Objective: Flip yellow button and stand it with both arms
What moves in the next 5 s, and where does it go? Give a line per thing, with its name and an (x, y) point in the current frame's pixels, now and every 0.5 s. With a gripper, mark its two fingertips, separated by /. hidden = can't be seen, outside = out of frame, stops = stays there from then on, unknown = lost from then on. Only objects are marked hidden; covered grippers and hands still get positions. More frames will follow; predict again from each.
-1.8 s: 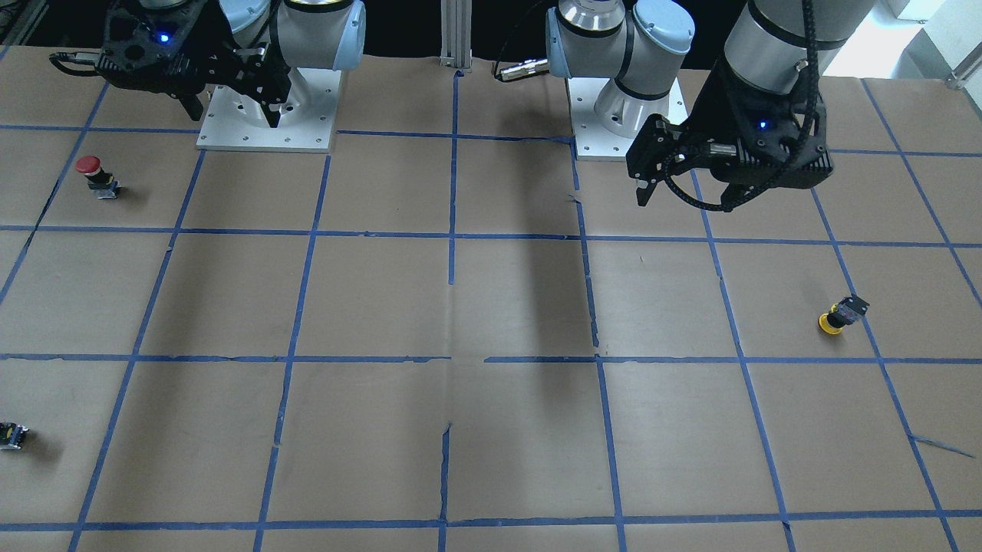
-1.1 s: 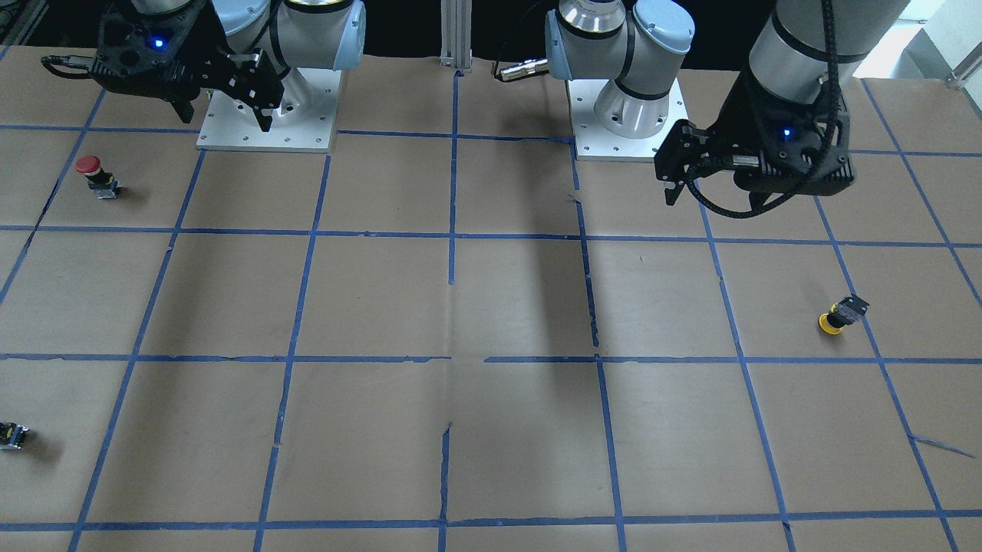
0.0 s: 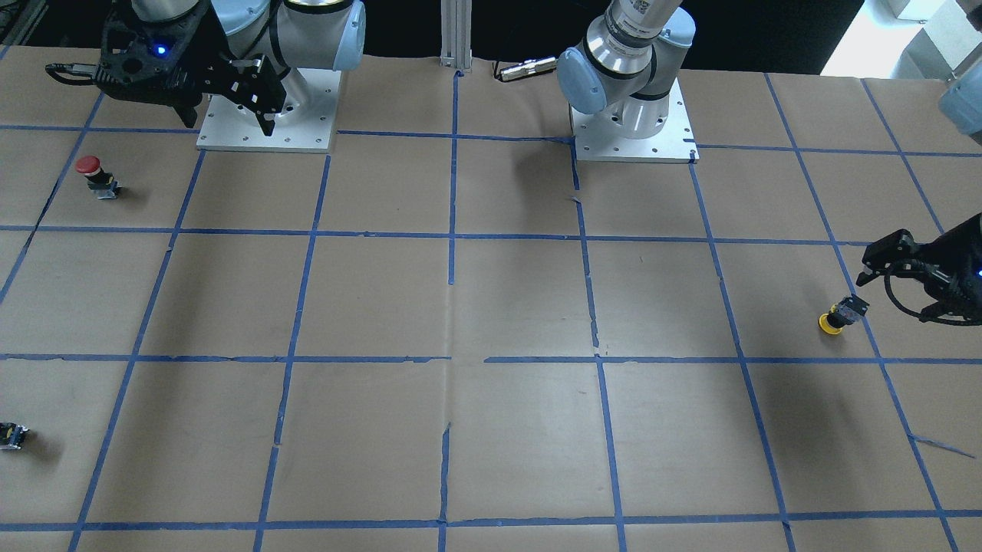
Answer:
yellow push button: (842, 316) (842, 316) (842, 316) (842, 316) (841, 315) (839, 314) (845, 321) (819, 321) (709, 298) (600, 261) (545, 231)
robot's left gripper: (918, 314)/(860, 282) (914, 332)/(864, 298) (884, 335)/(835, 304) (875, 327)/(830, 297) (867, 322)/(826, 295) (854, 315)/(834, 302) (870, 319)/(847, 306) (840, 321)/(815, 306) (742, 302)/(716, 284) (611, 252)/(585, 236) (567, 225)/(539, 210)
robot's right gripper: (267, 131)/(196, 123) (268, 132)/(197, 124) (270, 134)/(199, 126) (271, 135)/(202, 127) (272, 135)/(202, 127) (272, 135)/(202, 127) (263, 137)/(194, 129) (255, 155)/(189, 145) (291, 174)/(243, 157) (309, 172)/(280, 145) (290, 196)/(282, 154)

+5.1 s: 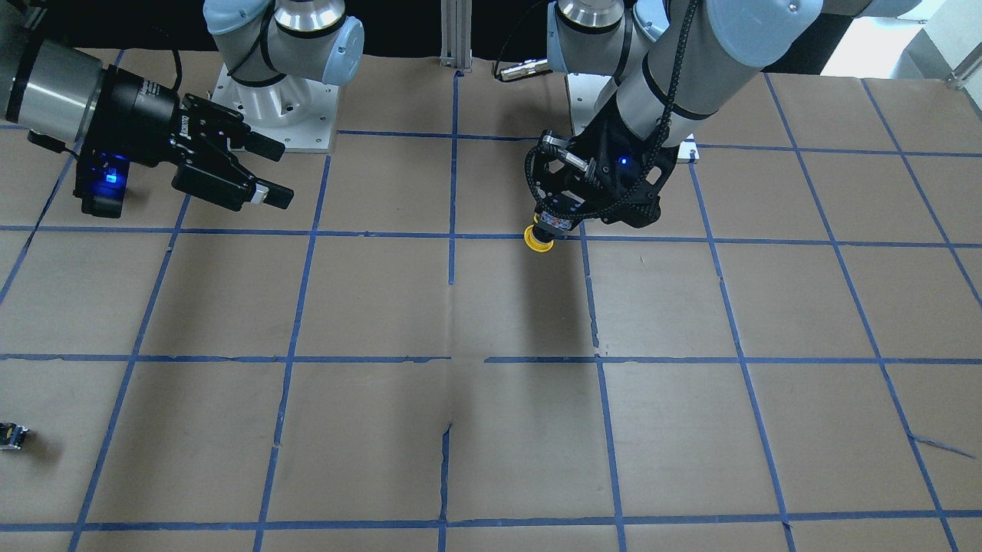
yellow push button: (546, 230) (506, 197) (482, 181) (448, 157) (430, 140) (411, 122) (410, 113) (410, 104) stops
robot's left gripper: (565, 222)/(538, 207) (524, 195)/(499, 176) (498, 182)/(479, 159) (455, 155)/(441, 126) (432, 137)/(420, 107) (421, 122)/(413, 89) (418, 112)/(414, 78) (420, 110)/(417, 76) stops
robot's right gripper: (291, 198)/(284, 154) (297, 206)/(297, 157) (307, 203)/(312, 149) (322, 200)/(332, 144) (356, 197)/(360, 138) (364, 185)/(368, 124) (366, 162)/(370, 101) (370, 128)/(374, 68) (384, 110)/(388, 51) stops

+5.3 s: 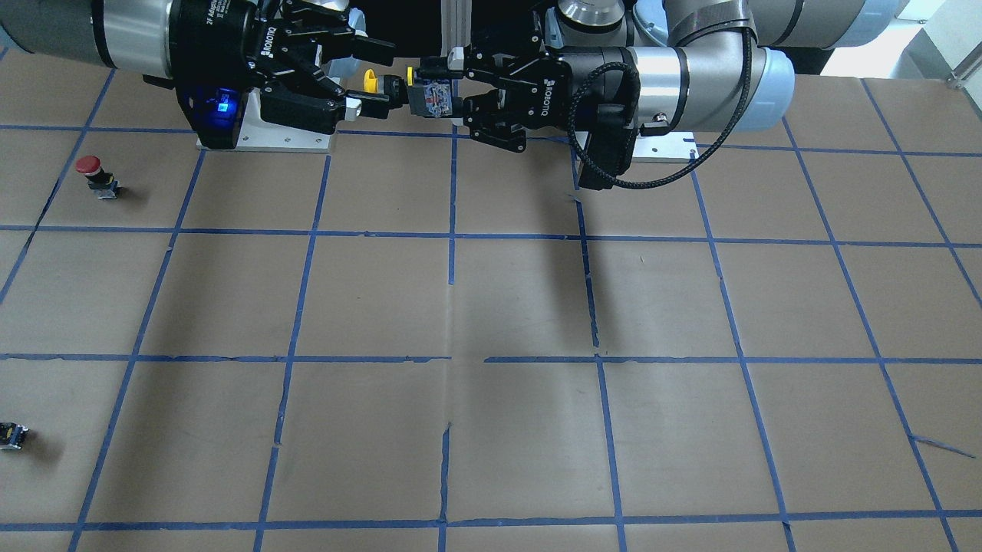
yellow push button: (408, 95) (414, 86) (403, 84) (357, 98) (311, 113) (271, 126) (231, 138) (149, 158) (98, 181) (51, 201) (40, 226)
robot's left gripper: (420, 103)/(417, 69) (419, 99)/(417, 64) (421, 102)/(417, 51) (432, 110)/(428, 35) (461, 130)/(448, 64) (516, 177)/(480, 128) (590, 208)/(527, 181) (685, 223)/(606, 215) (715, 236)/(638, 228) (719, 233)/(645, 229) (718, 242)/(645, 237)
robot's right gripper: (393, 107)/(396, 60) (400, 97)/(401, 69) (400, 96)/(401, 69) (396, 97)/(397, 71) (314, 117)/(321, 91) (251, 138)/(248, 120) (199, 147)/(180, 140) (149, 158)/(121, 155) (96, 184)/(72, 176) (51, 194)/(19, 198) (30, 229)/outside

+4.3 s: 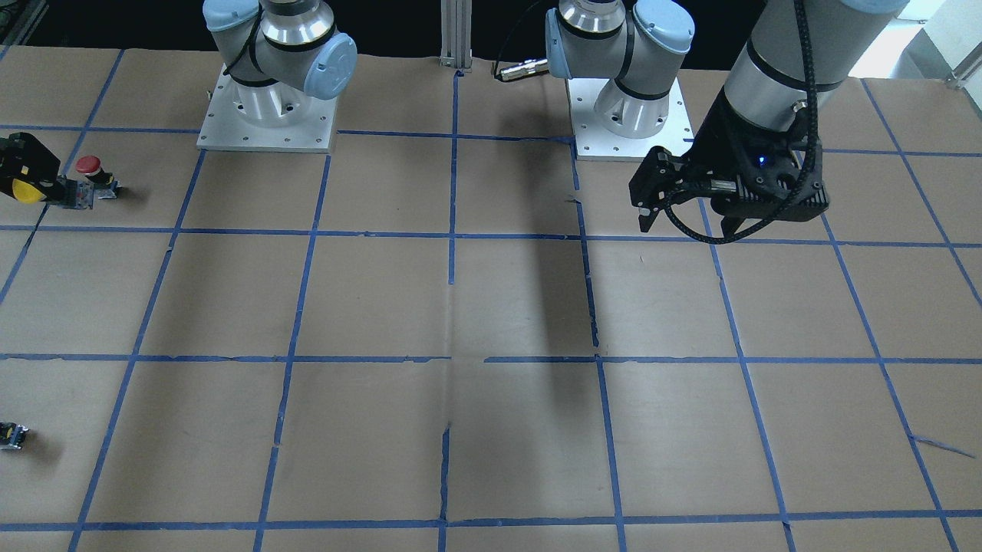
yellow push button: (54, 193) (43, 219) (33, 244) (30, 260) (34, 266) (43, 275) (52, 284) (56, 287) stops
robot's left gripper: (720, 232)/(645, 227) (718, 240)/(644, 235) (720, 236)/(646, 231) (728, 241)/(653, 239) (726, 274)/(652, 274) (726, 261)/(651, 260) (725, 238)/(650, 236) stops
robot's right gripper: (59, 190)/(29, 190) (37, 218)/(5, 230) (32, 245)/(3, 262) (37, 249)/(13, 268) (43, 261)/(24, 280) (45, 261)/(28, 280) (55, 269)/(39, 289) (61, 273)/(46, 292) (67, 272)/(46, 297) (62, 262)/(28, 301) (49, 236)/(6, 274)

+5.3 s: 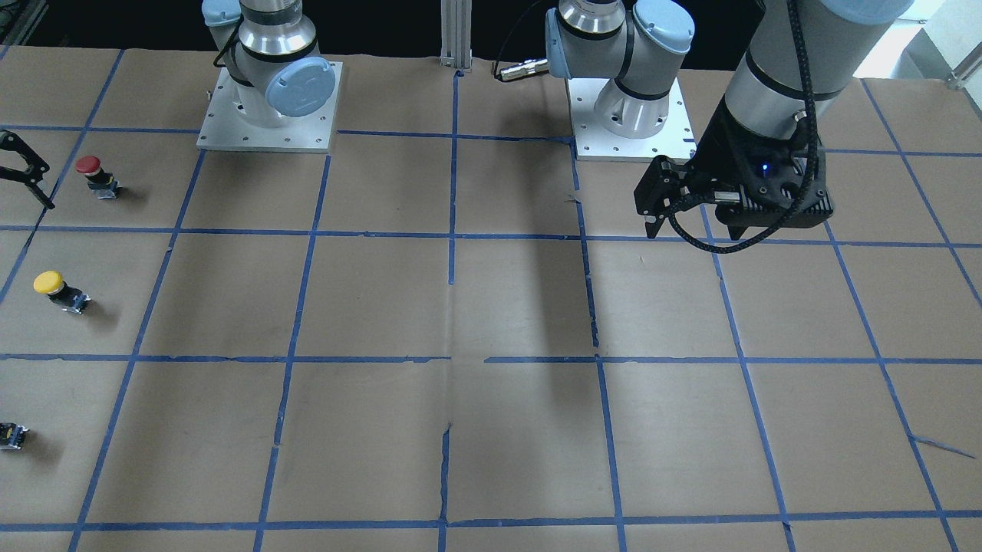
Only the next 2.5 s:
robot's right gripper: (48, 209)/outside (90, 215)/(14, 238) (185, 208)/(116, 206) (272, 169)/(205, 156) (293, 163)/(225, 148) (280, 156)/(212, 141)

